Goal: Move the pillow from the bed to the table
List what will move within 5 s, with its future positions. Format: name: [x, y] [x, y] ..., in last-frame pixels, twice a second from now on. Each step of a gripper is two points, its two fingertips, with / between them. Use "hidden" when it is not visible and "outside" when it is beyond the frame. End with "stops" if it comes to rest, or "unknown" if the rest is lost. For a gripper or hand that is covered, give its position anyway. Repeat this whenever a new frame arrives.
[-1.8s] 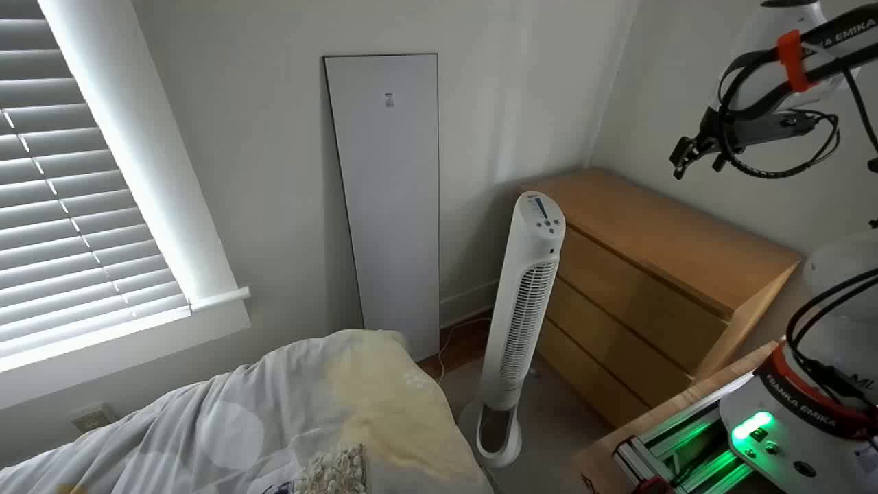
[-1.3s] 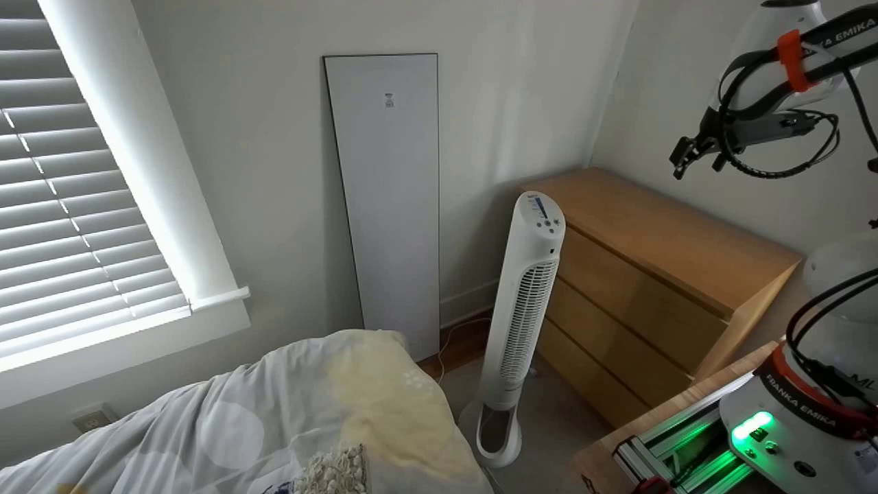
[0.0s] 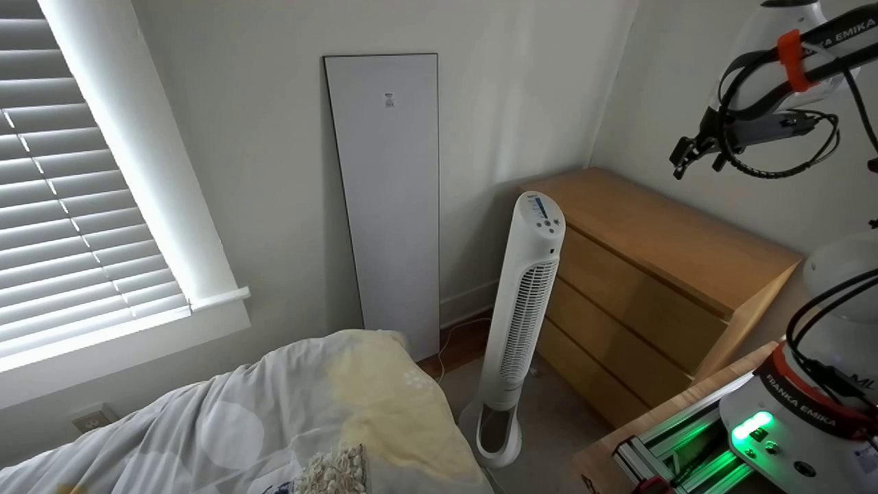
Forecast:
gripper: [714, 168]/[678, 177] [661, 161]/[632, 173] [603, 169]/[581, 181] [546, 197]/[531, 208] [548, 194]/[533, 205] [503, 225]/[495, 239] [448, 304]/[439, 324] [399, 366]/[384, 390] [379, 387]/[362, 412] [368, 398]/[353, 425] [346, 448]/[333, 477]

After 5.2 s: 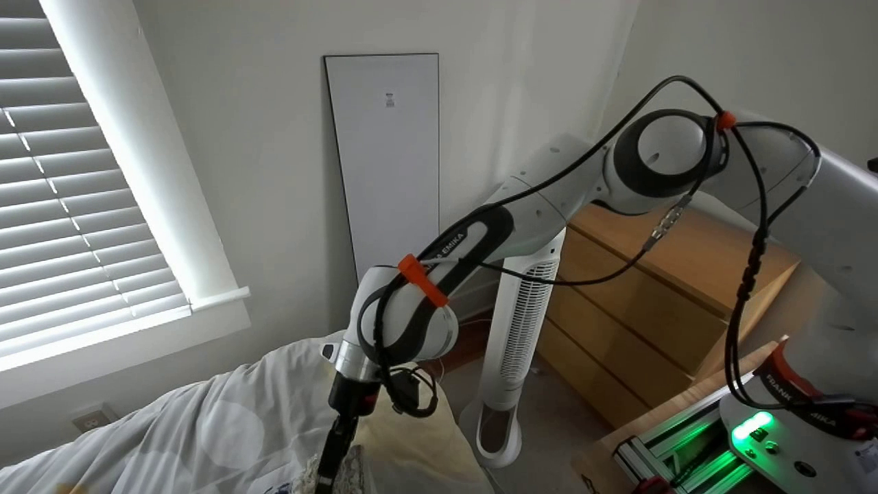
blue and cream fringed pillow: [327, 478] [323, 475] [323, 475] [324, 476] [324, 476] [324, 476] [318, 477] [299, 471] [271, 451] [266, 429] [279, 406]
gripper: [335, 468]/outside [318, 468]/[314, 477] [311, 387]/[311, 387] [337, 396]/[334, 404] [350, 427]/[344, 447] [337, 460]/[329, 483] [318, 492]/outside [301, 489]/[300, 492] [289, 418]/[288, 421] [326, 348]/[326, 351] [344, 284]/[344, 287]

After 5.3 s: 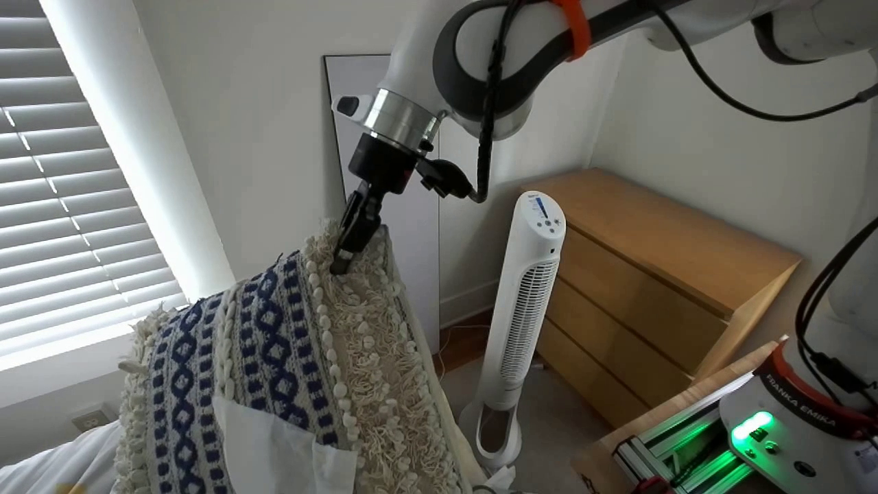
blue and cream fringed pillow: [285, 394] [270, 399] [254, 401] [241, 379] [251, 350] [279, 341] [293, 342] [333, 285] [384, 206] [482, 152] [573, 126]
white tissue sheet: [281, 462] [235, 473] [192, 480] [182, 469] [202, 459] hidden hidden hidden hidden hidden hidden
gripper: [336, 269]/[337, 274] [314, 282]/[315, 287] [247, 293]/[246, 297] [227, 250]/[223, 253] [222, 196]/[217, 201] [267, 186]/[263, 192] [274, 190]/[271, 196] [292, 121]/[287, 126] outside outside outside

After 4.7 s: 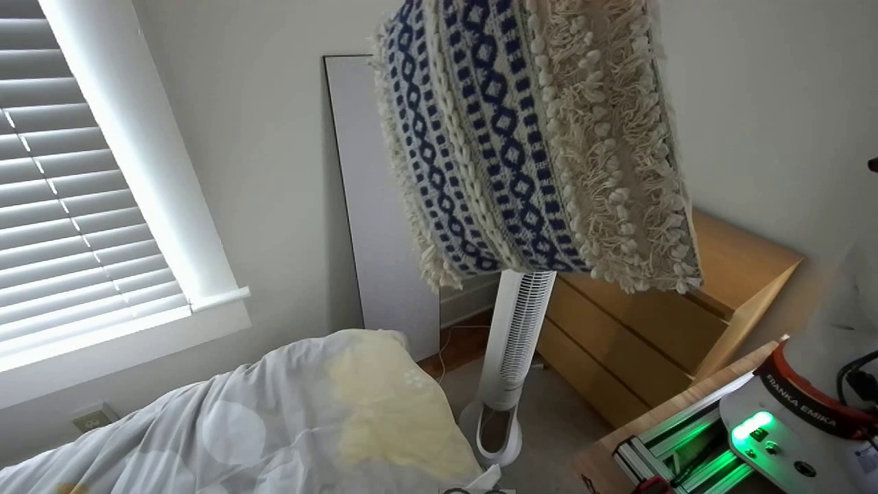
blue and cream fringed pillow: [535, 130] [602, 124] [626, 134] [619, 142] [629, 117] [657, 71] [697, 52] [696, 79] [694, 105] [685, 120] [672, 131]
gripper: outside outside outside outside outside outside outside outside outside [735, 22]/[729, 21] [710, 41]/[703, 40]

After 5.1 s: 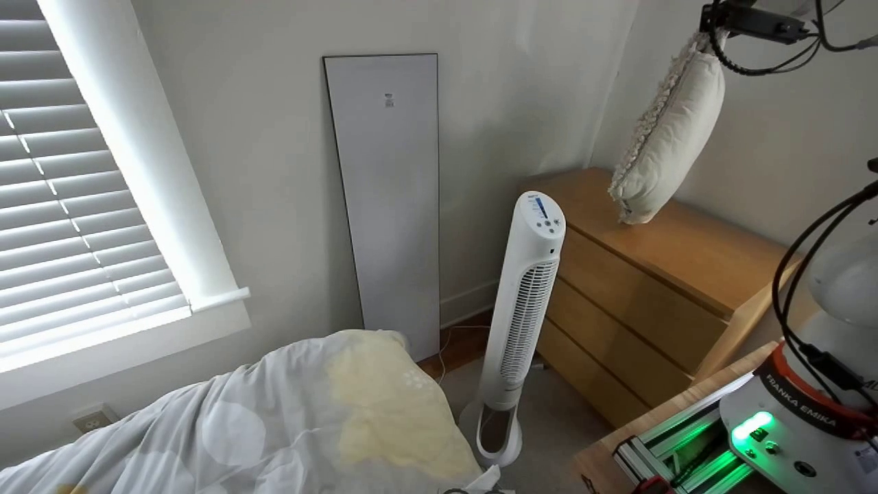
blue and cream fringed pillow: [669, 132] [644, 115] [635, 108] [650, 155] [662, 184] [658, 193] [651, 197] [652, 206] [654, 215] stops
gripper: [705, 41]/[699, 40] [686, 21]/[680, 20] [677, 22]/[671, 20] [701, 99]/[696, 98] [735, 155]/[729, 154] [732, 171]/[726, 170] [727, 181]/[721, 180] [739, 180]/[715, 178] [739, 172]/[704, 163] [737, 174]/[702, 163] [702, 187]/[669, 179]

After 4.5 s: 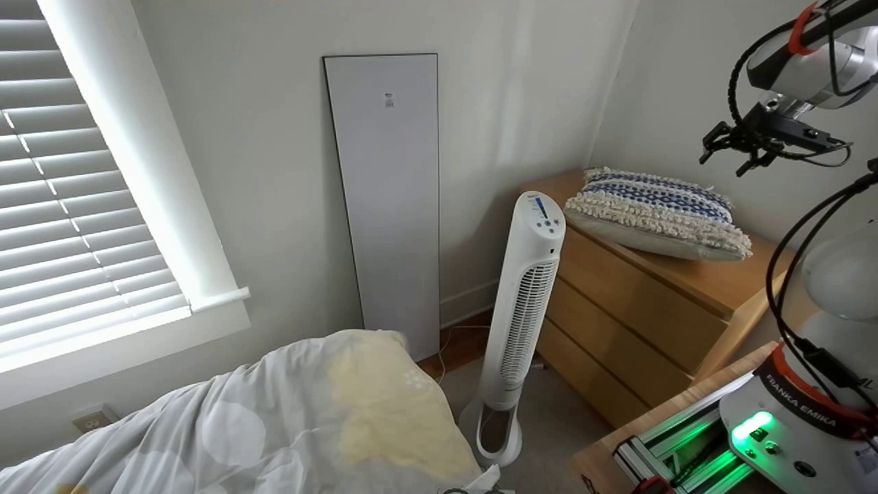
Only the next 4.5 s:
gripper: [737, 174]/[702, 163] [698, 189]/[665, 181] [662, 226]/[630, 220] [646, 236]/[615, 229] [627, 225]/[602, 211] [624, 218]/[606, 202] [630, 203]/[606, 189] [656, 179]/[627, 167] [679, 175]/[651, 166] [716, 182]/[696, 175]

